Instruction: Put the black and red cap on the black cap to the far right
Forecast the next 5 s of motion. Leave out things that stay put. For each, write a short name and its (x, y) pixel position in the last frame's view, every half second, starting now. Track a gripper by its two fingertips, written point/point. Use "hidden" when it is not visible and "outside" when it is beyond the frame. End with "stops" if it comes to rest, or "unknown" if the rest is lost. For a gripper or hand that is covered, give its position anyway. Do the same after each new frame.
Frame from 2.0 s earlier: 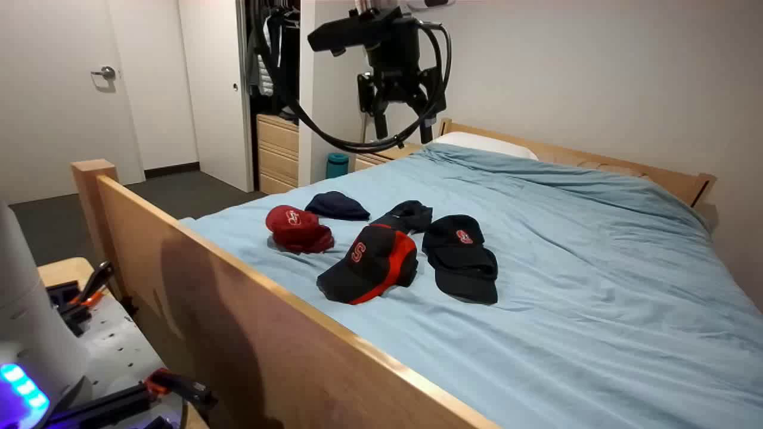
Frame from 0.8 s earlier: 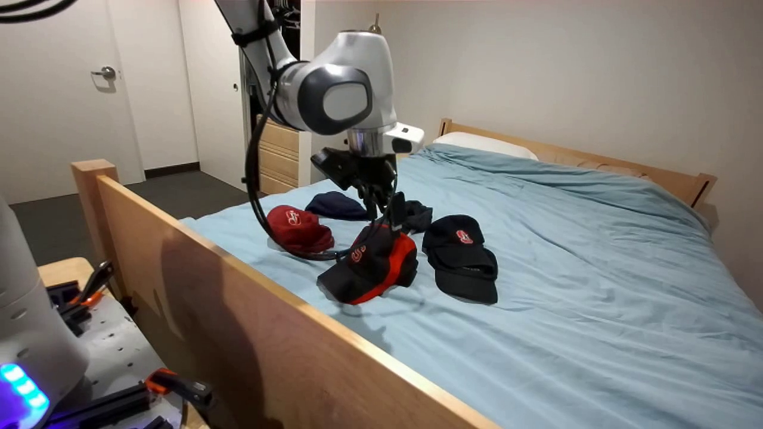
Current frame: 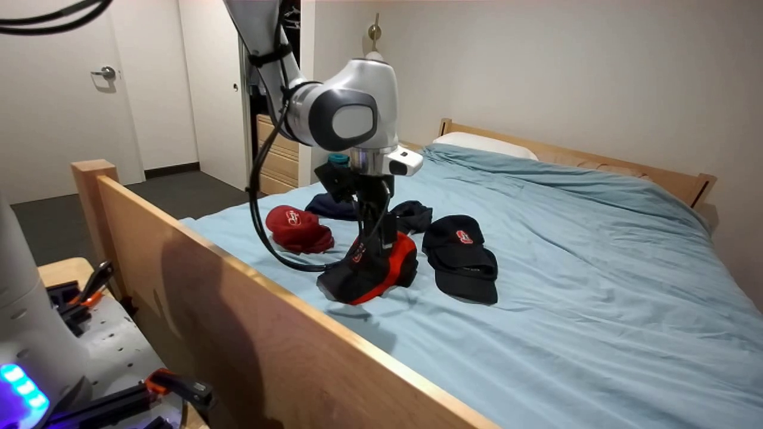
black and red cap: (370, 265) (371, 261) (374, 249) stops
gripper: (384, 256)/(369, 236) (368, 268)/(367, 246) (361, 257)/(367, 236) (364, 252)/(369, 231) (345, 234)/(354, 217) (303, 232)/(323, 218) (298, 237)/(321, 225) (293, 253)/(324, 244) (306, 261)/(338, 251) (312, 261)/(344, 249) (330, 257)/(358, 244)

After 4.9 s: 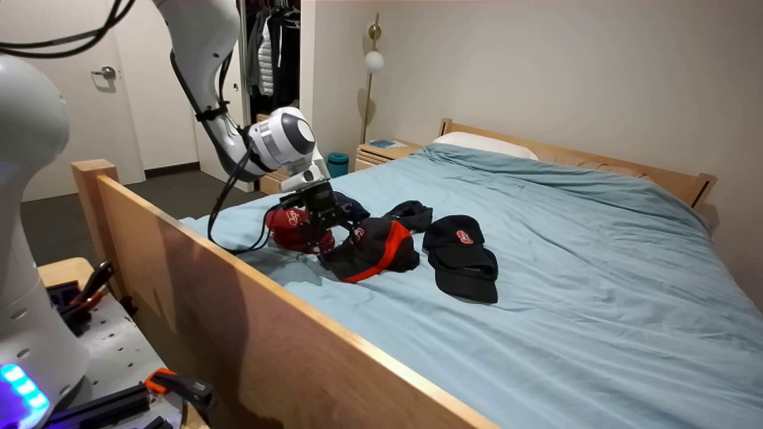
black and red cap: (372, 250) (372, 250) (372, 250) (372, 251) (372, 251) (371, 252) (373, 253) (380, 252) (388, 248) (392, 243) (395, 237)
gripper: (326, 259)/(356, 245) (343, 245)/(359, 236) (321, 250)/(345, 232) (305, 268)/(334, 251) (319, 267)/(348, 251) (324, 266)/(351, 251) (320, 272)/(348, 256) (337, 273)/(361, 255) (357, 268)/(369, 257) (366, 244)/(370, 240) (381, 226)/(383, 224)

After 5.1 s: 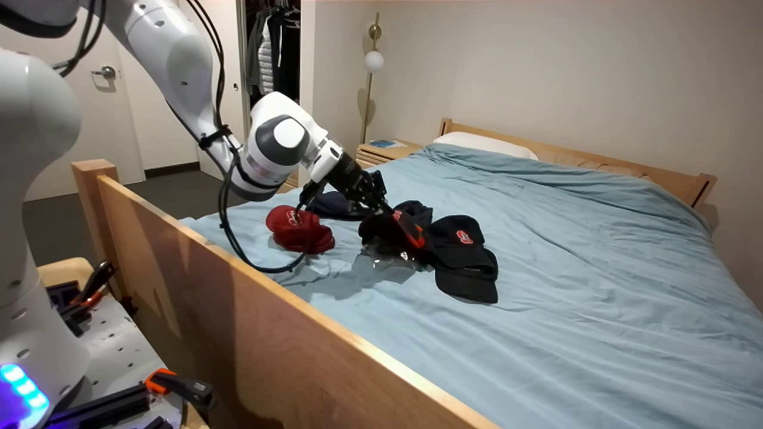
black and red cap: (398, 235) (423, 210) (452, 180) (462, 167) (455, 156) (446, 146) (439, 140) (439, 162) (439, 182) (433, 192) (440, 210)
clear plastic container: (390, 256) (411, 267) (426, 262) (412, 270) stops
gripper: (389, 217)/(391, 215) (422, 163)/(422, 161) (447, 128)/(446, 127) (463, 113)/(462, 113) (444, 112)/(443, 111) (442, 110)/(441, 109) (453, 97)/(452, 96) (458, 138)/(458, 137) (449, 139)/(448, 138) (455, 153)/(455, 152) (484, 174)/(483, 167)

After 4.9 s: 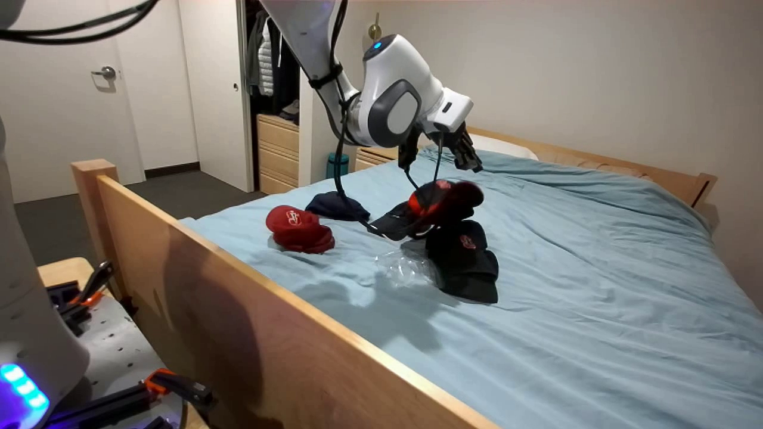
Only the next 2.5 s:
black and red cap: (441, 206) (431, 234) stops
gripper: (478, 170)/(478, 165) (512, 177)/(512, 158) (476, 152)/(474, 131) (401, 153)/(399, 138) (341, 172)/(338, 159) (338, 180)/(324, 169)

